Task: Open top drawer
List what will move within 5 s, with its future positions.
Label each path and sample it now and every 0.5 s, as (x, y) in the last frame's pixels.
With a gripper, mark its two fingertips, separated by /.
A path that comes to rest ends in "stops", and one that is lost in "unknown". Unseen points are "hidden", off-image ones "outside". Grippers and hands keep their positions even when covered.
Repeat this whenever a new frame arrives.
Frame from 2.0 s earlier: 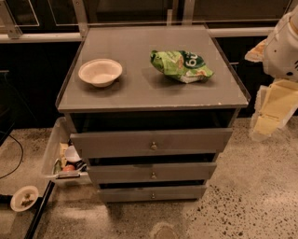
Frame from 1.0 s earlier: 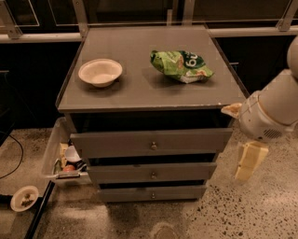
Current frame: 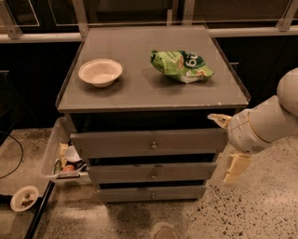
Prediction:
robot gripper with yellow fingers: (208, 116)/(226, 183) (204, 116)/(220, 180) (201, 116)/(213, 176) (196, 115)/(207, 172) (190, 116)/(199, 168) (191, 118)/(200, 170) (193, 120)/(202, 173) (194, 118)/(202, 169) (192, 117)/(200, 168) (191, 123)/(195, 157) (191, 128)/(193, 151)

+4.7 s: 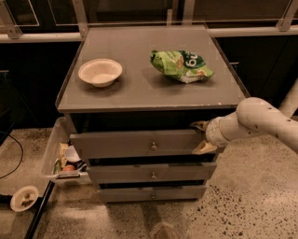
gray drawer with metal knob: (150, 121) (151, 124) (151, 125) (151, 127) (151, 128) (151, 128) (151, 130) (151, 134) (151, 138) (152, 142) (152, 144)
robot gripper with yellow fingers: (190, 125)/(193, 153) (191, 130)/(192, 149) (192, 132)/(193, 151) (192, 133)/(194, 154) (192, 134)/(196, 158) (196, 132)/(205, 176) (200, 136)/(204, 176) (200, 141)/(203, 168) (201, 147)/(205, 167) (203, 152)/(206, 165) (203, 154)/(207, 165)

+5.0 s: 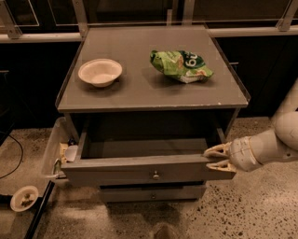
gray drawer with metal knob: (152, 144) (152, 143) (152, 143) (152, 143) (152, 147) (152, 152) stops
robot gripper with yellow fingers: (203, 154)/(207, 165) (201, 147)/(215, 184) (200, 141)/(219, 197) (198, 145)/(214, 193) (196, 156)/(203, 184) (200, 162)/(204, 183) (201, 162)/(204, 181) (201, 163)/(204, 183) (201, 163)/(206, 187) (203, 158)/(213, 193) (205, 140)/(230, 202)

